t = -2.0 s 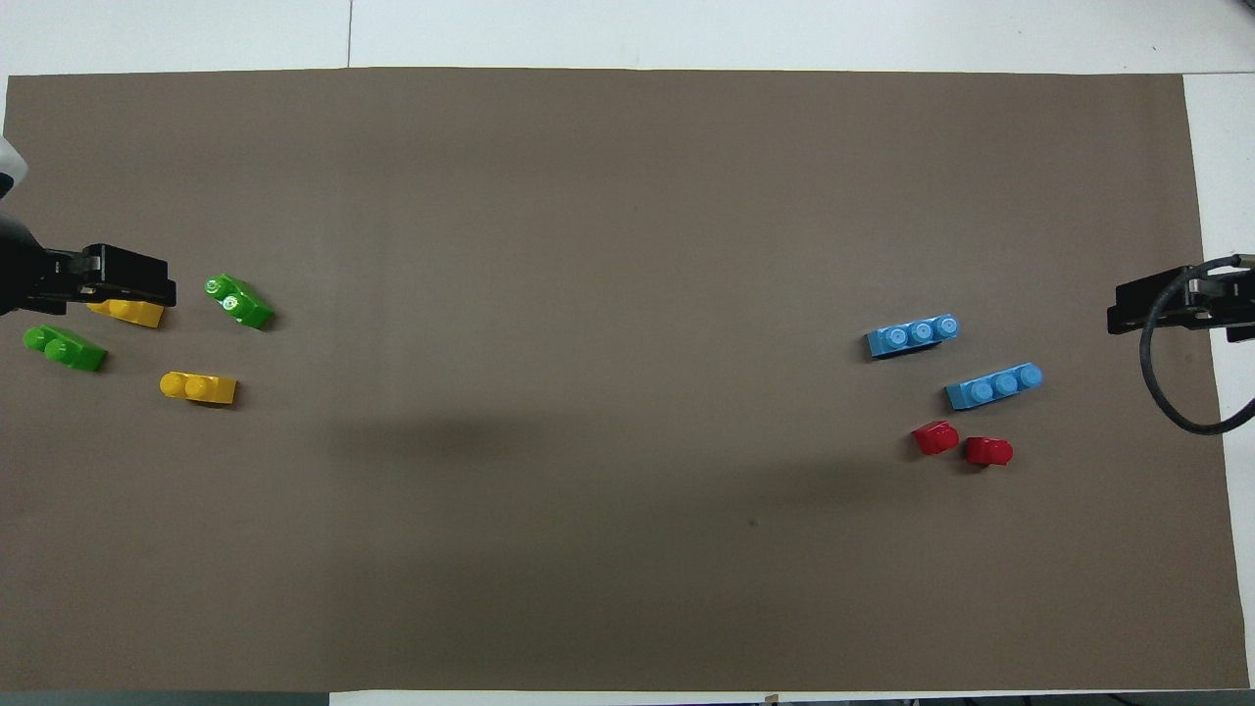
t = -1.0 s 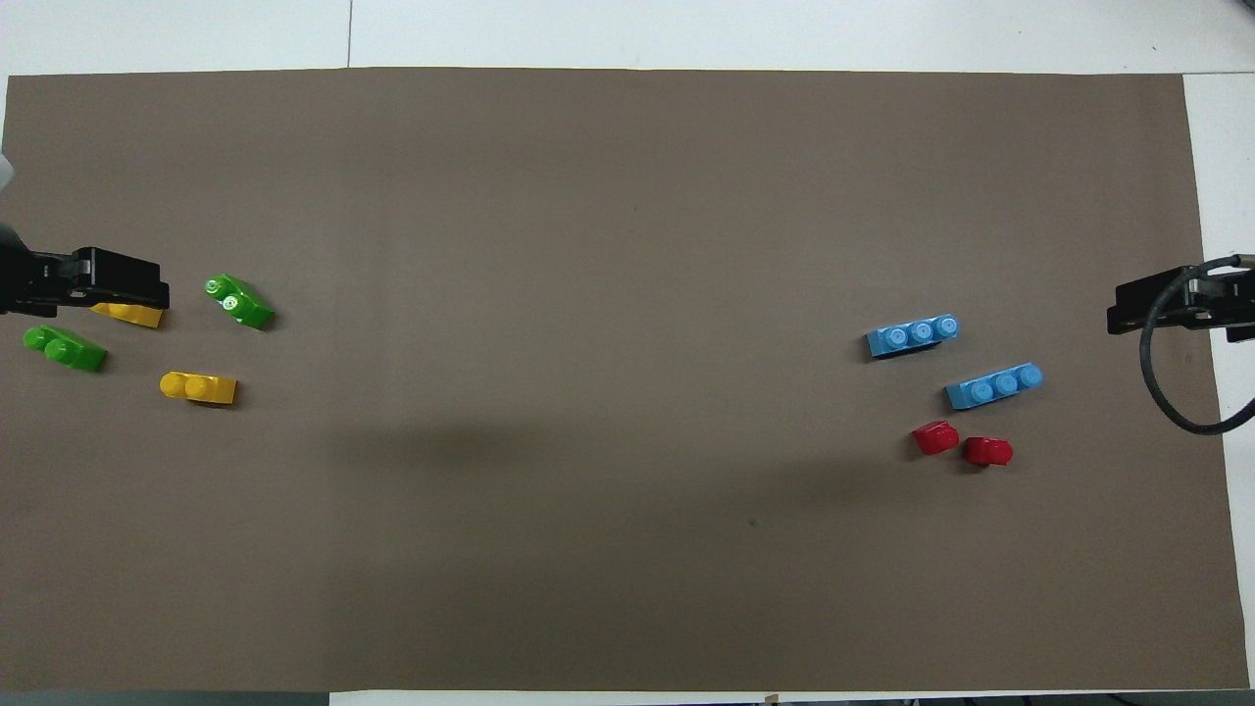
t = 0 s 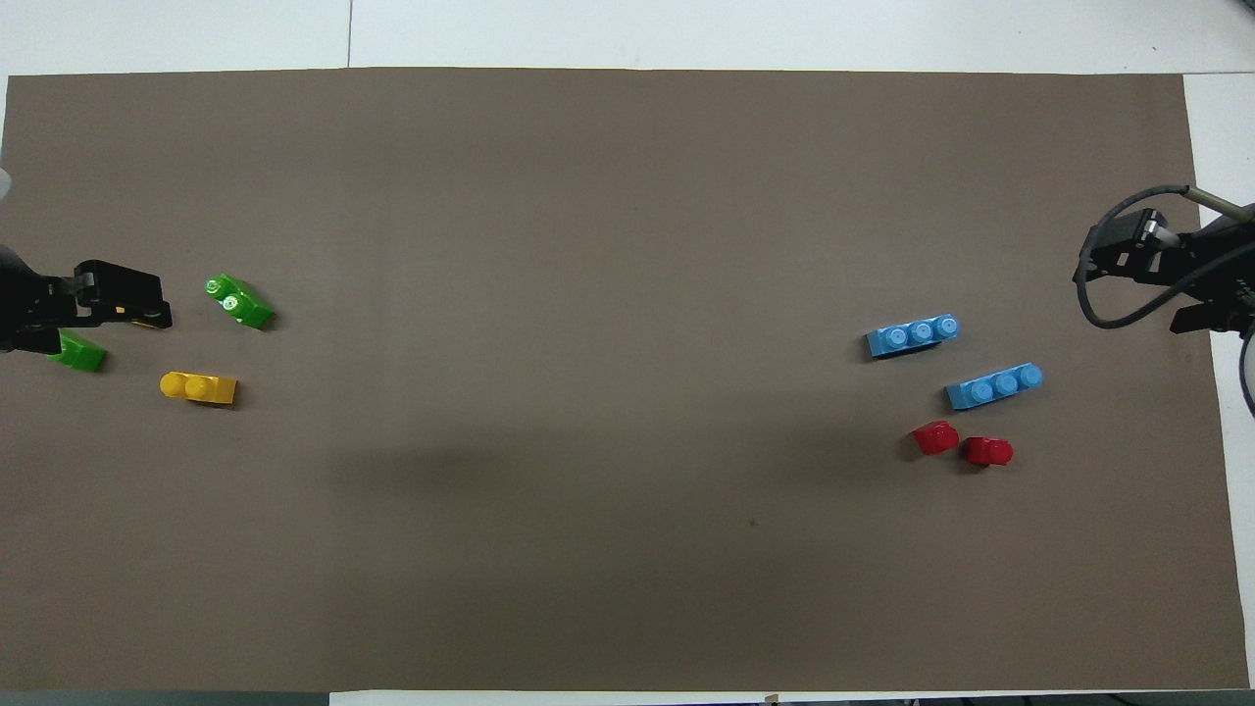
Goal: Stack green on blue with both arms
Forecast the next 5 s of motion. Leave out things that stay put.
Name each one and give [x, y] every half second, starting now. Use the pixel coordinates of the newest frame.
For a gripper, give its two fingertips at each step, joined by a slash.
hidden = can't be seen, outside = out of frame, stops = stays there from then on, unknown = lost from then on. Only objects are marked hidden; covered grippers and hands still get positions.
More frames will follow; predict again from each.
long blue toy brick: [912, 335] [912, 335] [912, 335] [912, 335] [912, 335] [912, 335] [912, 335] [912, 335] [912, 335] [908, 327] [872, 301]
robot's left gripper: [162, 319]/[59, 352] [179, 322]/[95, 379] [164, 315]/[100, 382] [201, 283]/[153, 348] [216, 264]/[173, 325] [231, 251]/[191, 310] [246, 257]/[207, 314] [250, 260]/[213, 314] [244, 278]/[230, 298] [247, 277]/[232, 297] [229, 258]/[217, 281]
robot's right gripper: [1159, 319]/[1073, 266] [1062, 317]/[1016, 242] [1030, 312]/[995, 238] [994, 325]/[970, 252] [988, 349]/[965, 279] [973, 347]/[954, 278] [951, 346]/[935, 279] [948, 352]/[932, 287] [939, 352]/[926, 297] [930, 333]/[925, 309] [911, 318]/[905, 293]

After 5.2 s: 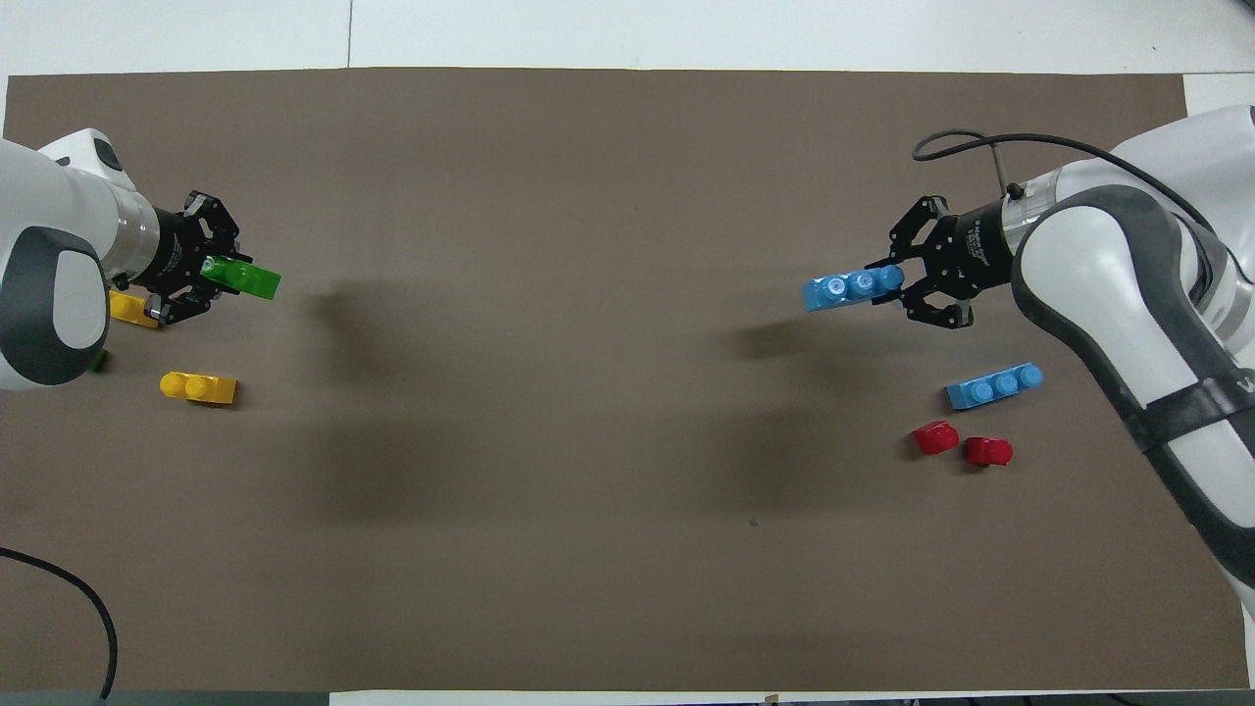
green toy brick: [241, 277] [296, 293] [372, 314] [431, 348] [476, 377] [509, 402] [527, 424] [541, 439] [551, 436] [554, 433] [561, 435]
long blue toy brick: [853, 288] [715, 332] [605, 377] [582, 401] [582, 414] [578, 424] [573, 435] stops
robot's left gripper: [239, 259]/[229, 284] [278, 278]/[271, 307] [364, 299]/[361, 330] [416, 333]/[416, 364] [481, 374]/[482, 404] [502, 391]/[507, 420] [518, 412]/[523, 440] [532, 425]/[535, 452] [539, 420]/[542, 446] stops
robot's right gripper: [875, 299]/[868, 271] [737, 340]/[731, 311] [632, 389]/[629, 361] [597, 421]/[595, 393] [607, 428]/[607, 401] [593, 443]/[593, 417] [594, 453]/[593, 428] [602, 454]/[602, 428] stops

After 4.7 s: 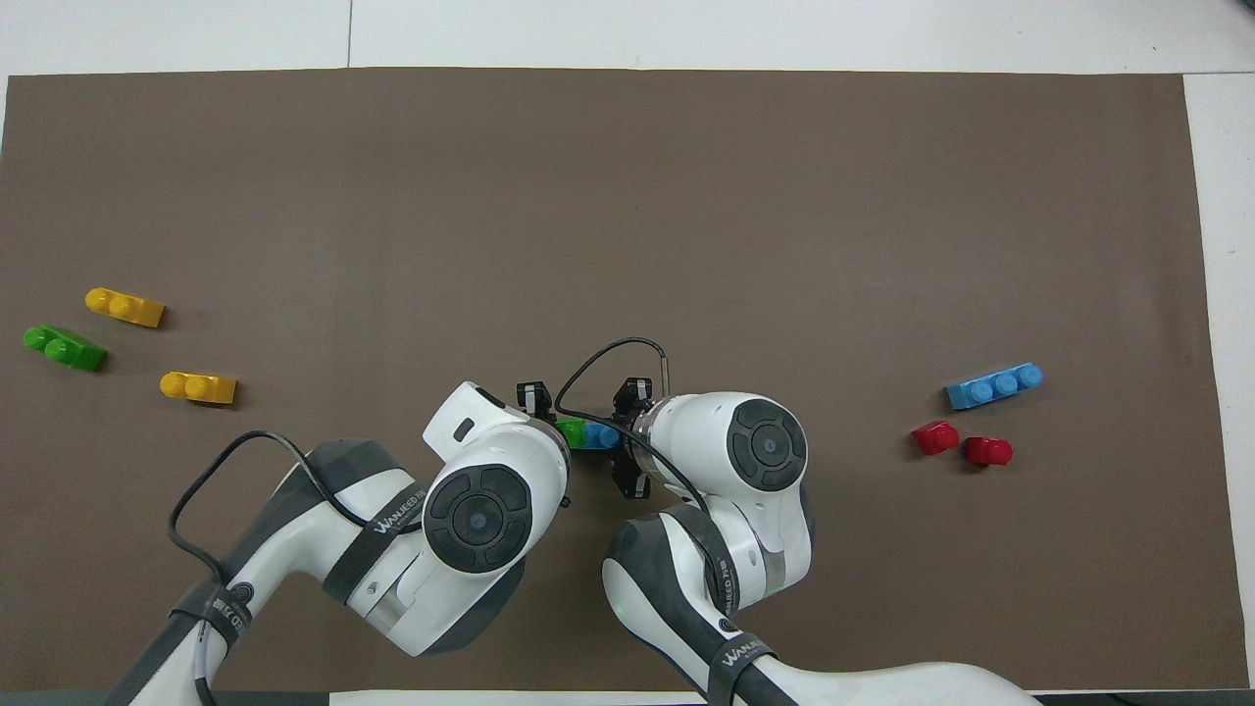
green toy brick: [555, 433] [567, 437] [569, 437] [575, 433] stops
robot's left gripper: [545, 417]/[548, 444] [557, 422]/[559, 448] [559, 423]/[560, 449] [554, 406]/[556, 474] [515, 386]/[517, 460] [473, 370]/[469, 447] [434, 357]/[414, 432] [373, 332]/[330, 400] [291, 328]/[219, 377] [218, 336]/[127, 352] [195, 328]/[96, 338]
robot's right gripper: [608, 448]/[608, 423] [609, 449]/[609, 423] [610, 449]/[610, 424] [614, 446]/[614, 421] [631, 450]/[632, 404] [651, 449]/[651, 393] [754, 423]/[733, 355] [906, 378]/[849, 322] [1037, 346]/[959, 315] [1122, 338]/[1028, 326] [1151, 344]/[1050, 341]

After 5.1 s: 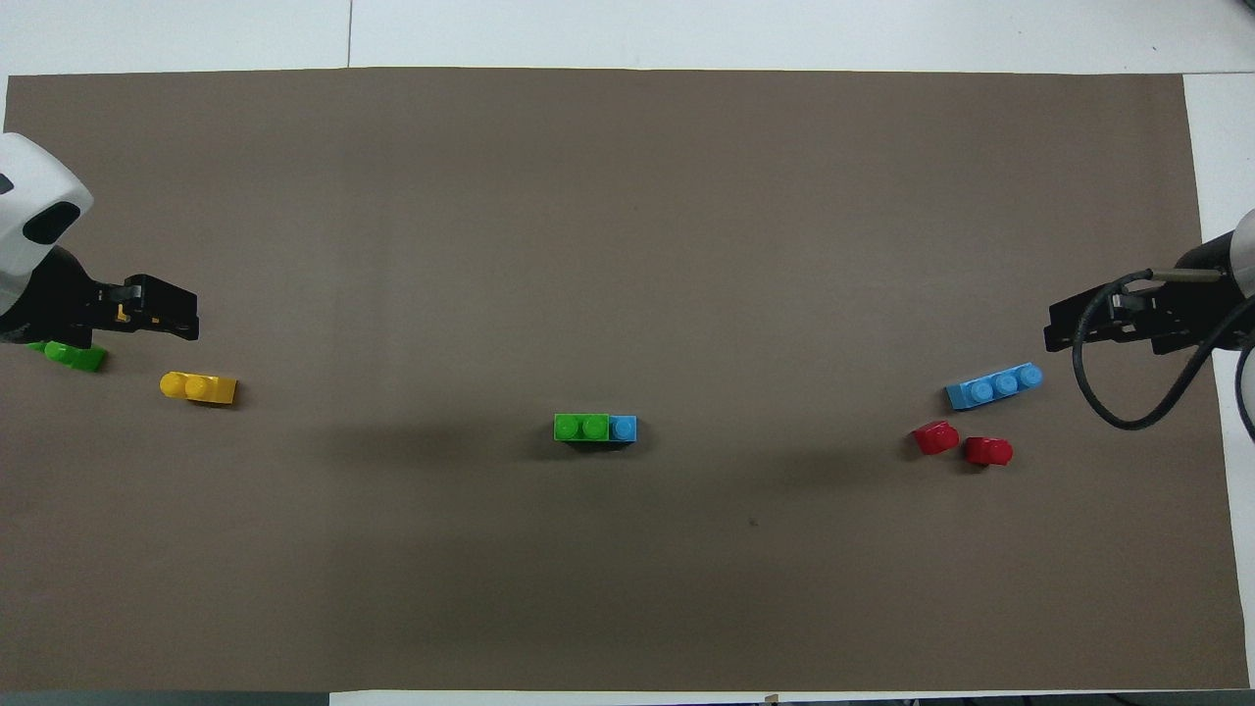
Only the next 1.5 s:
robot's left gripper: [187, 327]/[86, 336] [178, 300]/[75, 308] [186, 294]/[86, 303] [188, 294]/[88, 303]
robot's right gripper: [1153, 342]/[1052, 340] [1161, 334]/[1058, 331] [1180, 329]/[1076, 329] [1182, 327]/[1077, 330]

